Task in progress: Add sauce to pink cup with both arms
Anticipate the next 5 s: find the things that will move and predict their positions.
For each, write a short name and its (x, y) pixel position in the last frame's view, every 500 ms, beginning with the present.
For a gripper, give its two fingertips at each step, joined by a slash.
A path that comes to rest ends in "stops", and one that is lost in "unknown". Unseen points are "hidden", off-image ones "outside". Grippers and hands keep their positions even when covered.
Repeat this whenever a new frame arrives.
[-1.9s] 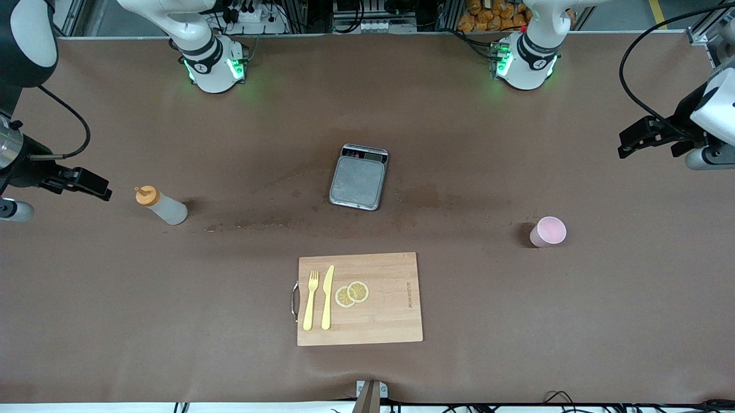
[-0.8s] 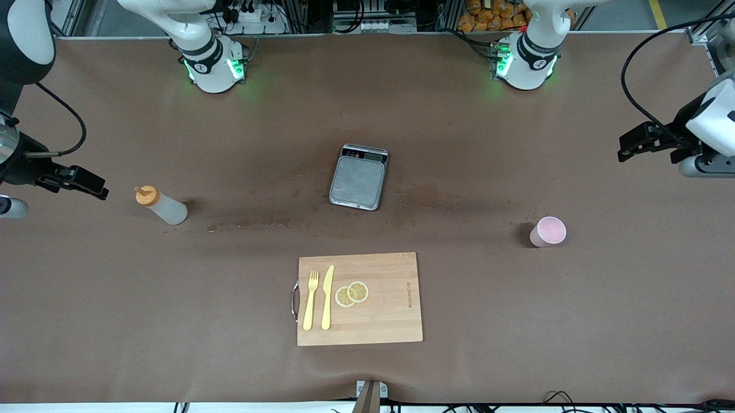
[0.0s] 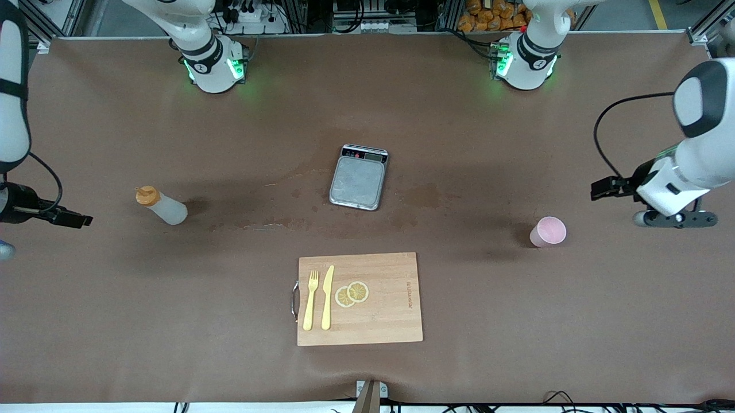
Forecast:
pink cup: (548, 232) (548, 232) (548, 232) (546, 231) (545, 231) (543, 231) (481, 214) (410, 188) (382, 179) (361, 174) (355, 176)
robot's left gripper: (593, 199)/(631, 200) (566, 222)/(599, 222) (555, 237)/(586, 236) (552, 236)/(577, 235) (557, 235)/(563, 234) (554, 235)/(555, 235) (497, 220)/(498, 220) (421, 187)/(422, 186) (390, 170)/(390, 170) (368, 167)/(369, 167) (362, 171)/(363, 171)
robot's right gripper: (56, 207)/(89, 221) (71, 200)/(92, 219) (93, 195)/(108, 221) (117, 194)/(119, 223) (137, 197)/(141, 226) (148, 194)/(154, 222) (156, 194)/(163, 221) (161, 194)/(167, 222) (164, 194)/(170, 222) (170, 198)/(174, 216) (173, 198)/(176, 212)

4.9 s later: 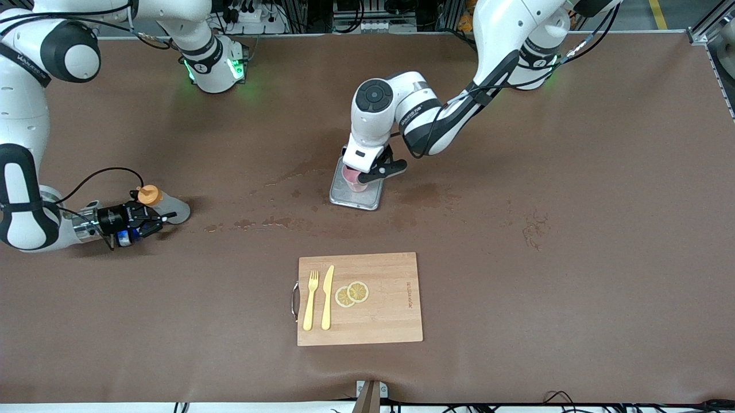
squeeze bottle with orange cap: (165, 205) (169, 209) (174, 209) (195, 201) (217, 194) (249, 185) (278, 177) (289, 165) (293, 154) (303, 151) (310, 149)
robot's left gripper: (364, 171)/(365, 171) (358, 174)/(369, 171) (357, 184)/(386, 173) (408, 198)/(443, 187) (500, 216)/(541, 209) (554, 207)/(598, 203) (616, 174)/(662, 174) (605, 169)/(651, 171) stops
robot's right gripper: (172, 199)/(175, 213) (175, 201)/(179, 214) (179, 199)/(185, 212) (197, 193)/(204, 207) (219, 183)/(225, 198) (246, 174)/(248, 189) (259, 165)/(259, 180) (276, 152)/(273, 166) (272, 140)/(268, 154) (284, 138)/(279, 151) (285, 134)/(280, 147)

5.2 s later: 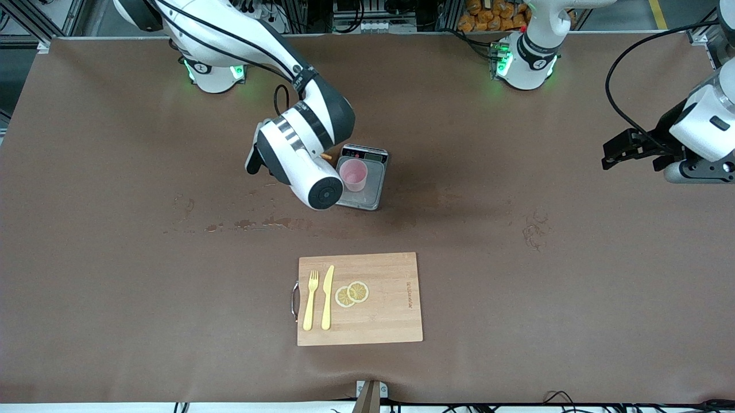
squeeze bottle with orange cap: (311, 149) (312, 150) (313, 150) (296, 151) (271, 152) (246, 153) (218, 155) (167, 160) (141, 170) (129, 182) (131, 192)
robot's right gripper: (278, 132)/(272, 145) (278, 134)/(273, 147) (279, 134)/(274, 148) (279, 134)/(274, 148) (260, 141)/(258, 156) (231, 141)/(232, 157) (206, 144)/(211, 161) (168, 150)/(176, 166) (136, 158)/(145, 174) (133, 176)/(141, 189) (138, 187)/(144, 199)

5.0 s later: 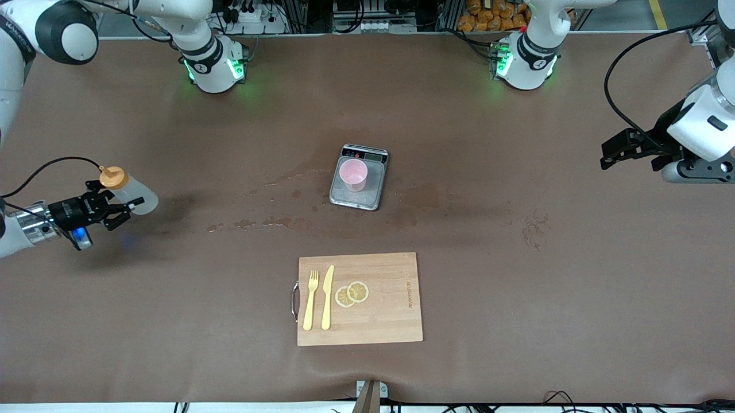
squeeze bottle with orange cap: (131, 192) (140, 200) (151, 203) (158, 205) stops
robot's right gripper: (138, 187)/(143, 199) (146, 195)/(150, 207) (160, 199)/(163, 210) (164, 200)/(168, 210) (160, 196)/(169, 220) (130, 195)/(141, 220) (98, 193)/(111, 217) (94, 188)/(112, 209) (92, 187)/(125, 203) (71, 162)/(111, 171) (72, 165)/(113, 167)

